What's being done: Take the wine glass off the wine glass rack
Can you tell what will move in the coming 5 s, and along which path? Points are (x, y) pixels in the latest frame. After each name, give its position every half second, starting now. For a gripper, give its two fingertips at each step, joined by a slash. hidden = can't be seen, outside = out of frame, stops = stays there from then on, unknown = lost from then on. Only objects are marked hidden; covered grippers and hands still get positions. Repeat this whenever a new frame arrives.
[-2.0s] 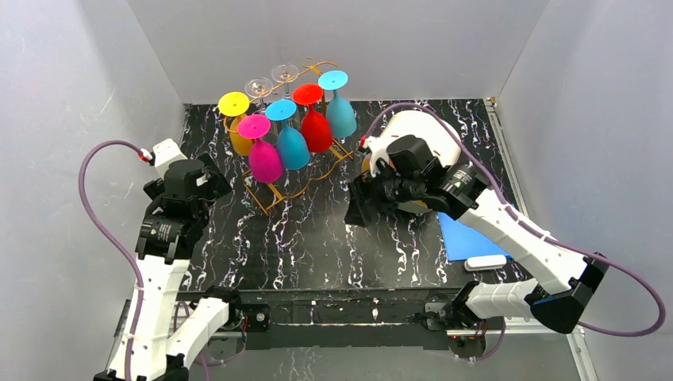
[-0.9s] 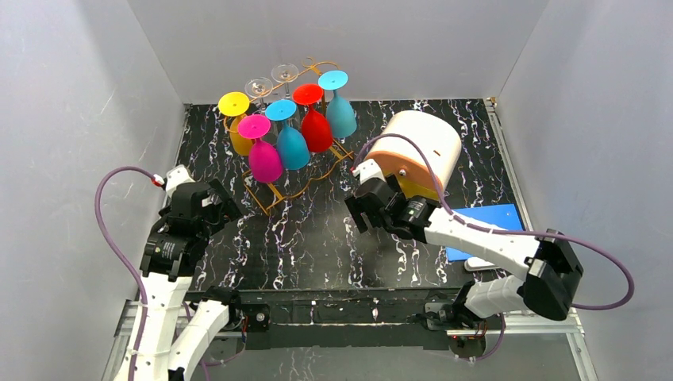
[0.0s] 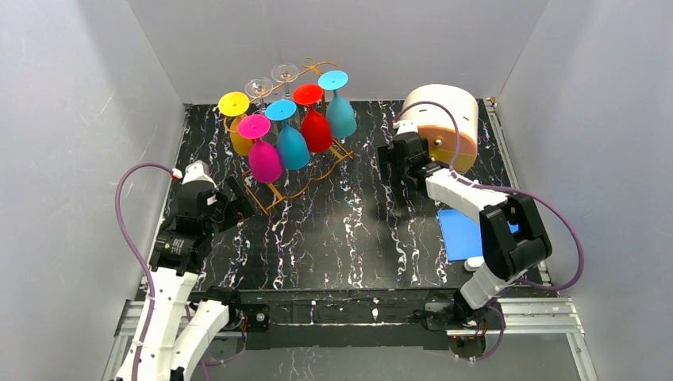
rounded cream drawer box: (437, 133) (443, 127) (445, 120) stops
gold wire wine glass rack: (288, 136) (288, 136) (288, 136) (288, 136) (288, 136) (286, 133) (283, 130) (278, 123) (279, 114) stops
light blue wine glass: (338, 105) (338, 105) (338, 105) (338, 105) (338, 105) (336, 105) (333, 105) (328, 106) (328, 96) stops
red wine glass: (313, 120) (313, 120) (313, 120) (313, 120) (313, 120) (310, 119) (307, 117) (300, 115) (301, 105) stops
robot's left gripper: (224, 215)/(252, 200) (226, 215)/(253, 200) (225, 217)/(252, 201) (223, 219)/(251, 203) (225, 230)/(250, 211) (197, 232)/(222, 208) (189, 229)/(216, 206) (188, 228)/(216, 205) (197, 225)/(225, 204) (203, 221)/(231, 201) (210, 216)/(238, 198)
robot's right gripper: (387, 168)/(415, 165) (392, 160)/(420, 157) (392, 150)/(420, 148) (379, 153)/(405, 152) (341, 196)/(362, 195) (290, 210)/(308, 210) (272, 190)/(287, 194) (268, 175)/(284, 181) (273, 162)/(288, 169) (287, 168)/(303, 176) (305, 180)/(325, 187)

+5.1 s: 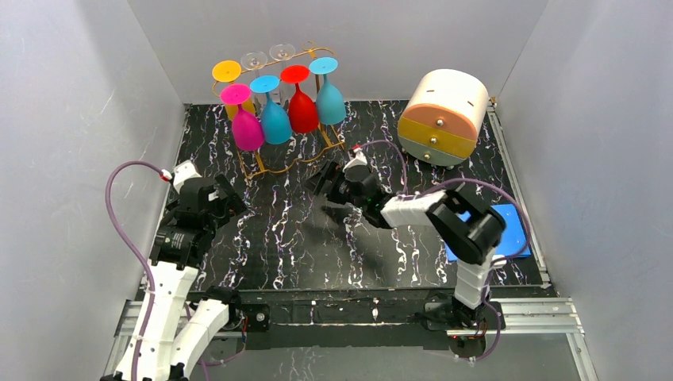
robot's left gripper: (208, 217)/(237, 199) (219, 214)/(248, 198) (227, 213)/(255, 200) (229, 214)/(257, 200) (229, 214)/(258, 201) (229, 214)/(257, 201) (229, 214)/(257, 201) (229, 214)/(258, 201) (231, 215)/(259, 202) (228, 213)/(257, 201) (234, 209)/(262, 198)
robot's right gripper: (304, 182)/(323, 189) (351, 128)/(368, 138) (348, 66)/(358, 75) (338, 66)/(346, 77) (337, 58)/(343, 68) (333, 60)/(339, 68) (331, 63)/(332, 66) (332, 61)/(332, 61) (334, 61)/(334, 61) (335, 63)/(335, 63) (339, 67)/(339, 67)

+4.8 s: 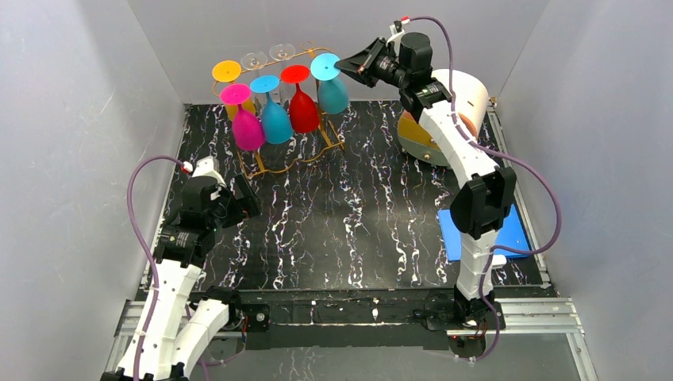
light blue wine glass: (330, 85) (343, 110) (345, 151) (335, 169) (333, 177) (330, 185) (331, 188) (329, 190) (324, 199) (324, 205) (330, 212)
robot's left gripper: (231, 211)/(260, 199) (250, 203)/(276, 196) (283, 196)/(295, 188) (319, 204)/(329, 200) (329, 193)/(333, 192) (330, 194)/(330, 194) (333, 200)/(334, 200) (334, 201)/(334, 201) (325, 228)/(325, 228) (322, 241)/(322, 241) (320, 253)/(320, 253)
robot's right gripper: (337, 63)/(337, 63) (349, 92)/(349, 92) (354, 146)/(354, 146) (344, 166)/(344, 166) (341, 173)/(341, 173) (338, 179)/(339, 178) (337, 182)/(337, 182) (337, 182)/(339, 178) (352, 159)/(369, 156) (359, 159)/(378, 161) (363, 164)/(373, 169)

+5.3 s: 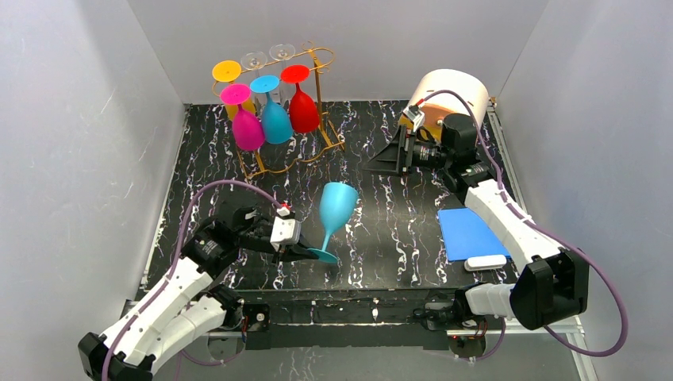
light blue wine glass: (334, 219) (337, 221) (339, 224) (342, 226) (342, 226) (340, 224) (343, 212) (362, 184) (377, 168) (371, 147) (363, 158)
robot's left gripper: (320, 257)/(320, 257) (321, 258)/(321, 258) (321, 262)/(321, 262) (320, 262)/(320, 262) (320, 260)/(320, 260) (320, 251)/(316, 268) (314, 228)/(316, 263) (279, 199)/(306, 211) (259, 200)/(288, 192) (238, 201)/(266, 187) (230, 197)/(261, 185)
robot's right gripper: (363, 164)/(369, 169) (353, 182)/(356, 187) (352, 194)/(351, 196) (353, 199)/(352, 200) (352, 200)/(352, 200) (348, 198)/(348, 198) (350, 191)/(350, 191) (372, 169)/(372, 169) (370, 142)/(370, 142) (359, 145)/(359, 145) (352, 148)/(352, 148)

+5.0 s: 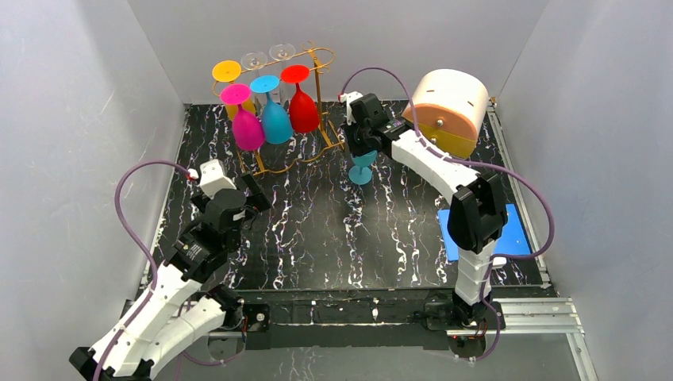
robot's left gripper: (230, 200)/(260, 186) (234, 194)/(266, 185) (234, 196)/(266, 185) (247, 206)/(277, 196) (252, 210)/(278, 197) (245, 206)/(271, 192) (240, 204)/(267, 190) stops
robot's right gripper: (352, 149)/(352, 149) (352, 147)/(355, 145) (342, 138)/(355, 134) (314, 123)/(329, 122) (304, 81)/(315, 89) (305, 64)/(314, 74) (306, 64)/(312, 70) stops

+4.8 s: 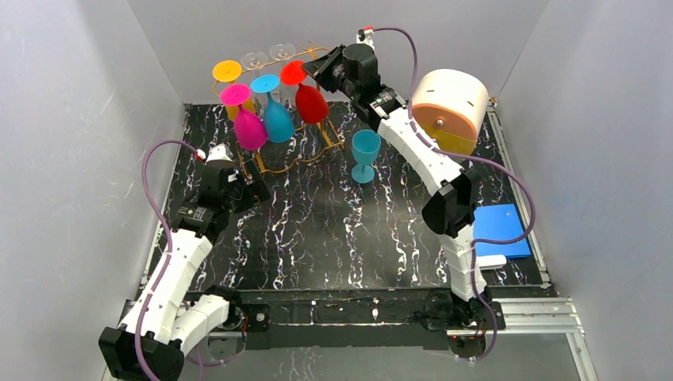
red wine glass: (305, 93) (307, 100) (310, 110) (313, 125) (313, 152) (310, 165) (310, 169) (312, 168) (313, 169) (310, 176) (310, 180)
robot's left gripper: (241, 200)/(268, 187) (241, 199)/(268, 186) (239, 198)/(267, 185) (252, 195)/(276, 185) (278, 187)/(294, 180) (298, 172)/(303, 168) (308, 174)/(308, 174) (312, 170)/(312, 170) (315, 181)/(318, 180) (320, 180)/(320, 180) (316, 198)/(316, 198)
robot's right gripper: (305, 64)/(306, 65) (309, 70)/(309, 70) (308, 77)/(309, 78) (310, 93)/(311, 93) (314, 120)/(315, 120) (310, 146)/(311, 146) (308, 153)/(309, 153) (312, 152)/(312, 152) (315, 157)/(315, 157) (316, 157)/(317, 156) (339, 140)/(350, 136)

